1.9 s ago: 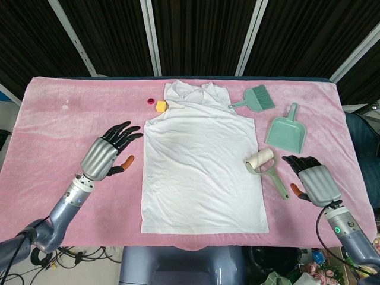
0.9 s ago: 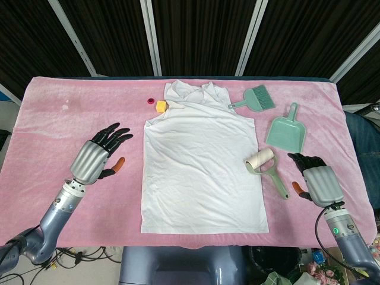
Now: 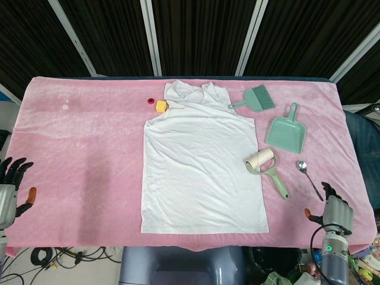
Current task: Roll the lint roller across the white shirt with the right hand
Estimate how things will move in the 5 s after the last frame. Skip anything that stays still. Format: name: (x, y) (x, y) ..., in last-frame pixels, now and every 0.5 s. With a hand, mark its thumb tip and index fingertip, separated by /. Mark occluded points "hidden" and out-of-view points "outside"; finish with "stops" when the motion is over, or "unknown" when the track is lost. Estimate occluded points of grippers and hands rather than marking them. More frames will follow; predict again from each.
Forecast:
green-handled lint roller: (267, 169) (267, 169) (267, 169) (267, 169) (267, 169) (267, 169) (267, 169) (268, 167) (270, 161) (269, 153) (235, 168)
left robot hand: (34, 187)/(34, 163) (31, 185)/(30, 161) (31, 186)/(30, 162) (28, 185)/(25, 161) (28, 185)/(25, 161) (28, 186)/(25, 161) (28, 186)/(24, 162) stops
right robot hand: (306, 208)/(321, 182) (284, 197)/(294, 182) (274, 189)/(282, 177) (272, 184)/(279, 175) (272, 182)/(278, 175) (271, 181)/(277, 174) (271, 180)/(277, 173) (273, 178)/(279, 172) (275, 173)/(281, 166) (275, 164)/(280, 157) (247, 176)/(247, 166)

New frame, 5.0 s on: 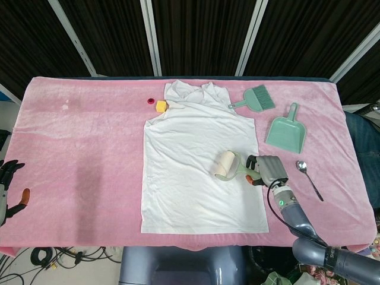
green-handled lint roller: (235, 168) (222, 169) (214, 167) (202, 168) (190, 168) (189, 168) (200, 167) (221, 167) (235, 167) (236, 167) (222, 166)
right robot hand: (247, 176)/(247, 166) (235, 175)/(233, 166) (225, 172)/(223, 163) (213, 172)/(210, 163) (202, 172)/(199, 164) (200, 172)/(198, 164) (213, 171)/(210, 163) (234, 171)/(232, 163) (248, 172)/(246, 164) (249, 172)/(246, 163) (234, 172)/(231, 163)

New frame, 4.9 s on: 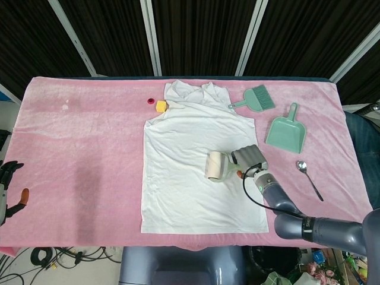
green-handled lint roller: (226, 166) (208, 168) (201, 168) (213, 169) (233, 169) (242, 166) (261, 162) (282, 162) (292, 164) (292, 167) (292, 170)
right robot hand: (238, 172)/(235, 163) (219, 172)/(216, 164) (213, 172)/(209, 164) (226, 173)/(223, 165) (247, 174)/(244, 166) (257, 171)/(255, 162) (274, 169)/(273, 160) (293, 169)/(293, 160) (303, 172)/(304, 163) (303, 175)/(304, 166) (304, 179)/(302, 168)

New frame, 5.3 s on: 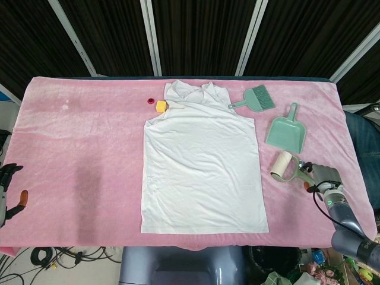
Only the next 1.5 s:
right robot hand: (305, 182)/(301, 169) (306, 181)/(309, 151) (308, 195)/(311, 159) (307, 214)/(308, 179)

